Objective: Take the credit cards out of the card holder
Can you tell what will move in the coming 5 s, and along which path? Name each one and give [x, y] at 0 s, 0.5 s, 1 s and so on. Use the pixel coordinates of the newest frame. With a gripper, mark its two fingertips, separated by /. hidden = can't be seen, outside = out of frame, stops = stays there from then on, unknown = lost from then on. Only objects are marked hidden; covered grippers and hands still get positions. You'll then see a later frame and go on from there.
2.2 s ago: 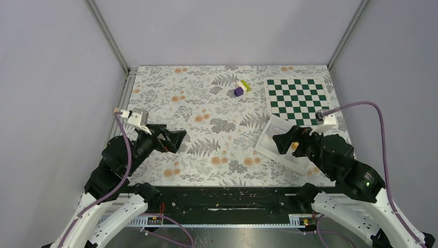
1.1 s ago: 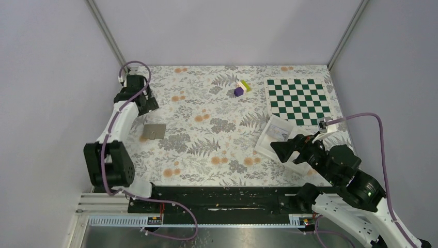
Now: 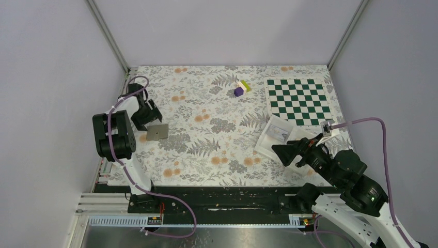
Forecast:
grey card holder: [157, 132] [180, 138] [181, 138] [181, 138] [187, 141] [200, 145] [204, 146] [205, 147] [213, 153] [218, 156] [218, 156]
robot's left gripper: [148, 130]/[160, 122] [173, 147]/[181, 140] [172, 136]/[183, 129] [166, 133]/[176, 127] [177, 142]/[186, 137] [198, 153]/[206, 150] [185, 142]/[194, 136] [191, 137]/[200, 133] [211, 147]/[219, 144] [201, 153]/[208, 149] [205, 158]/[210, 154]
robot's right gripper: [272, 145]/[286, 141] [274, 145]/[288, 141] [273, 147]/[286, 144] [273, 147]/[286, 144] [271, 148]/[284, 145] [265, 149]/[279, 148] [250, 149]/[261, 148] [238, 146]/[247, 145] [239, 146]/[246, 145] [229, 151]/[234, 149] [219, 151]/[226, 148]

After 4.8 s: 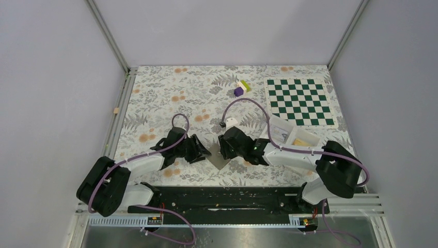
grey card holder: [218, 156] [218, 156] [219, 156] [219, 158] [219, 161] [221, 164] [223, 164] hidden hidden hidden hidden
robot's left gripper: [205, 157]/[210, 154] [206, 157]/[210, 155] [208, 157]/[211, 154] [208, 156]/[212, 154] [206, 156]/[210, 153] [215, 158]/[219, 156] [215, 158]/[221, 155] [220, 162]/[233, 166] [223, 167]/[237, 175] stops
robot's right gripper: [221, 151]/[227, 149] [217, 153]/[223, 150] [218, 152]/[223, 149] [221, 150]/[221, 150] [221, 155]/[221, 155] [222, 157]/[222, 157] [230, 154]/[230, 154] [239, 158]/[239, 158] [241, 158]/[241, 158] stops

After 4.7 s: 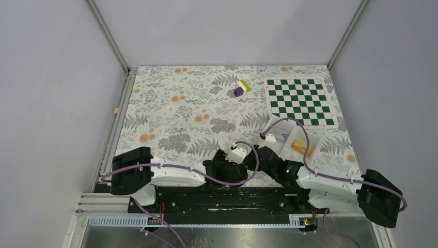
grey card holder: hidden hidden [231, 163] [233, 163] [233, 161] [233, 162] [234, 163] [237, 164] [241, 165] stops
robot's left gripper: [220, 164]/[236, 174] [219, 167]/[233, 177] [220, 166]/[231, 174] [210, 162]/[221, 167] [208, 160]/[223, 165] [215, 158]/[232, 164] [210, 156]/[226, 159] [211, 161]/[225, 163] [219, 164]/[230, 166] [215, 161]/[226, 161] [221, 164]/[228, 164]
robot's right gripper: [243, 159]/[243, 159] [244, 161]/[244, 161] [242, 161]/[242, 161] [242, 161]/[242, 161] [241, 162]/[241, 162] [237, 152]/[237, 152] [247, 155]/[247, 155] [266, 164]/[266, 164] [267, 165]/[267, 165] [269, 166]/[269, 166] [271, 170]/[271, 170]

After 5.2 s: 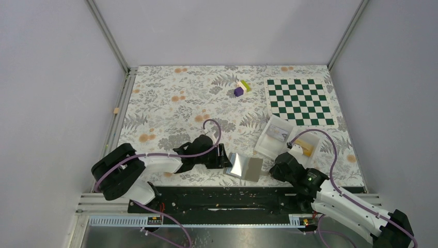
grey card holder: [244, 166] [247, 168] [246, 168] [244, 168] [244, 169] [245, 170] [249, 170] [261, 169] [261, 169] [259, 170] [257, 170]
robot's left gripper: [224, 165]/[232, 165] [231, 166]/[232, 166] [234, 165]/[234, 165] [237, 167]/[237, 167] [252, 170]/[252, 170] [254, 178]/[254, 178] [249, 176]/[251, 176] [226, 169]/[236, 169] [239, 161]/[251, 162] stops
robot's right gripper: [271, 171]/[271, 171] [269, 167]/[270, 168] [260, 158]/[269, 160] [254, 158]/[266, 161] [255, 154]/[264, 156] [254, 157]/[255, 158] [258, 163]/[259, 163] [259, 169]/[261, 169] [259, 168]/[261, 169] [255, 164]/[256, 165] [251, 164]/[253, 164]

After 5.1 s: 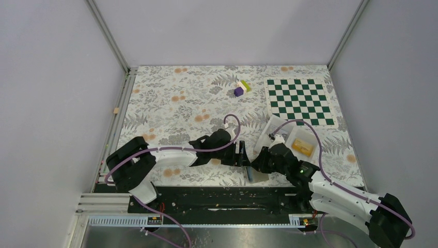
grey card holder: [257, 170] [252, 171] [253, 171] [252, 172] [252, 173] [248, 170] [244, 169] [244, 168] [239, 169] stops
orange credit card: hidden hidden hidden hidden hidden [239, 166] [237, 166] [237, 165] [232, 168] stops
robot's left gripper: [239, 163]/[250, 165] [240, 165]/[247, 165] [240, 164]/[245, 164] [241, 165]/[244, 165] [243, 165]/[243, 165] [237, 161]/[238, 160] [234, 161]/[234, 161] [233, 160]/[234, 160] [227, 163]/[227, 163] stops
robot's right gripper: [251, 164]/[252, 164] [250, 165]/[251, 166] [252, 167]/[253, 168] [251, 166]/[252, 167] [250, 166]/[253, 167] [242, 158]/[254, 160] [239, 158]/[251, 160] [238, 158]/[250, 159] [254, 166]/[260, 166] [242, 158]/[246, 158] [227, 155]/[229, 156]

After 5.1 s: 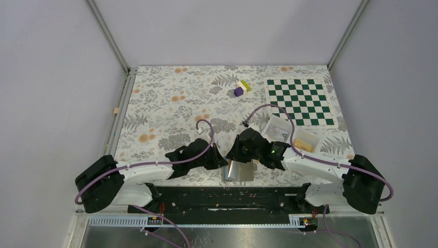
robot's left gripper: [227, 163]/[227, 163] [226, 163]/[227, 163] [226, 162]/[226, 162] [227, 166]/[227, 166] [224, 166]/[224, 166] [222, 167]/[222, 167] [214, 162]/[219, 161] [220, 160]/[223, 159] [220, 169]/[221, 168] stops
robot's right gripper: [227, 156]/[228, 156] [233, 159]/[234, 159] [242, 170]/[244, 170] [236, 169]/[239, 169] [234, 172]/[237, 171] [233, 172]/[236, 172] [233, 172]/[236, 172] [233, 171]/[236, 171] [233, 170]/[234, 170] [233, 170]/[233, 170] [239, 167]/[239, 167]

